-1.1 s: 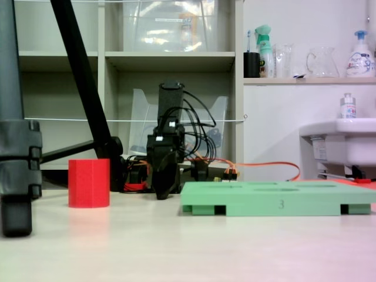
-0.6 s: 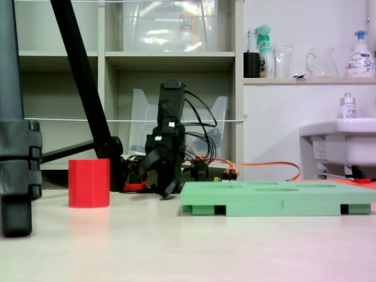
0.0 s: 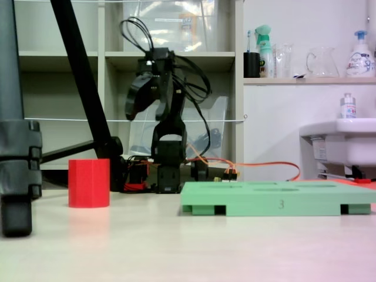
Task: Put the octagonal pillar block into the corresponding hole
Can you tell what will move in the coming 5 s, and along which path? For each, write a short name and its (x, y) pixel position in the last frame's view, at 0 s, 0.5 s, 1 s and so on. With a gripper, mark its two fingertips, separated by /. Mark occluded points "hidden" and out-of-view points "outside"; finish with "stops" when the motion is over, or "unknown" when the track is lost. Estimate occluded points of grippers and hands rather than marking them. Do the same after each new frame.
red octagonal pillar block: (89, 183) (89, 183) (89, 183) (89, 183) (92, 183) (99, 179) (129, 164) (182, 135) (235, 145) (267, 163) (280, 166)
black robot gripper: (130, 119)/(159, 120) (86, 129)/(130, 143) (74, 147)/(121, 163) (68, 160)/(115, 176) (67, 166)/(113, 181) (77, 163)/(120, 172) (108, 144)/(154, 153) (160, 114)/(208, 118) (211, 123)/(261, 127) (244, 139)/(294, 143) (257, 143)/(307, 144)

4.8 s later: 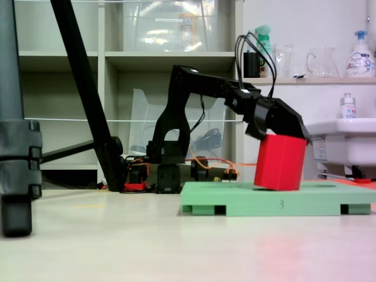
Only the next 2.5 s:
red octagonal pillar block: (280, 163) (278, 169) (276, 185) stops
black robot gripper: (259, 139)/(308, 143) (254, 147)/(305, 147) (241, 161)/(295, 158) (193, 135)/(207, 134) (168, 177)/(172, 177) (166, 196)/(169, 196)

